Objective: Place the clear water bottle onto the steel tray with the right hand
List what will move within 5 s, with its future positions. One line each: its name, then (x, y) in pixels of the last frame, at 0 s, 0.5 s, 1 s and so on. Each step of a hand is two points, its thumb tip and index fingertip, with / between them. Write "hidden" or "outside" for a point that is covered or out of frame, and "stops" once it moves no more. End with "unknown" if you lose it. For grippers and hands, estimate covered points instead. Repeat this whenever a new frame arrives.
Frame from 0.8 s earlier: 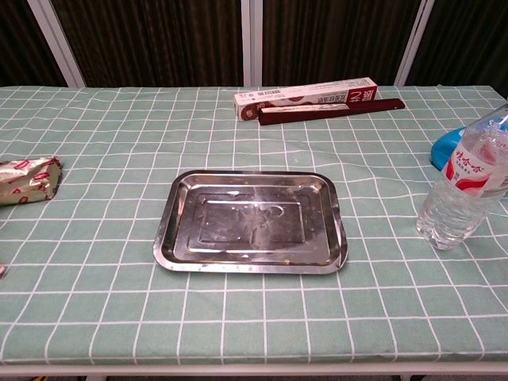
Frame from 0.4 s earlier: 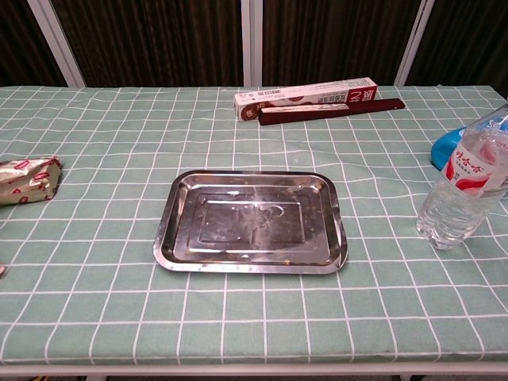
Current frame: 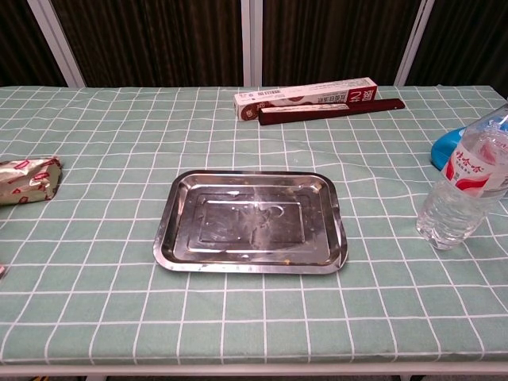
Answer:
clear water bottle with red label: (472, 176) (472, 176) (472, 176) (472, 175) (467, 145) (463, 97) (438, 64) (448, 101) (334, 97) (380, 88) (401, 89)
right robot hand: outside outside (473, 187)/(465, 104) (460, 179)/(450, 136) (452, 138)/(439, 128) (445, 83)/(434, 81) (417, 31)/(407, 36) (410, 101)/(408, 94) (294, 100)/(297, 92) (342, 87)/(343, 80) (363, 86)/(363, 81)

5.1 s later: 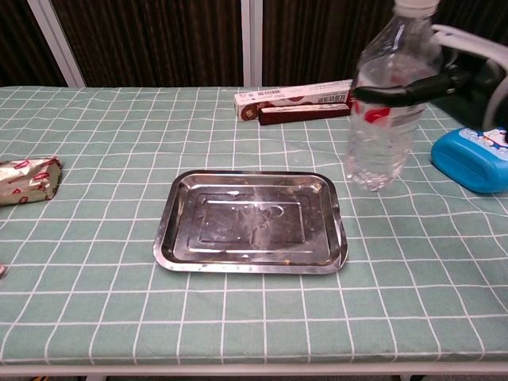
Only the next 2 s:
clear water bottle with red label: (391, 95) (291, 129) (281, 156) (276, 158) (274, 160)
right robot hand: (353, 93)/(352, 87) (255, 130)/(258, 121) (248, 166)/(245, 144) (296, 169)/(272, 98) outside

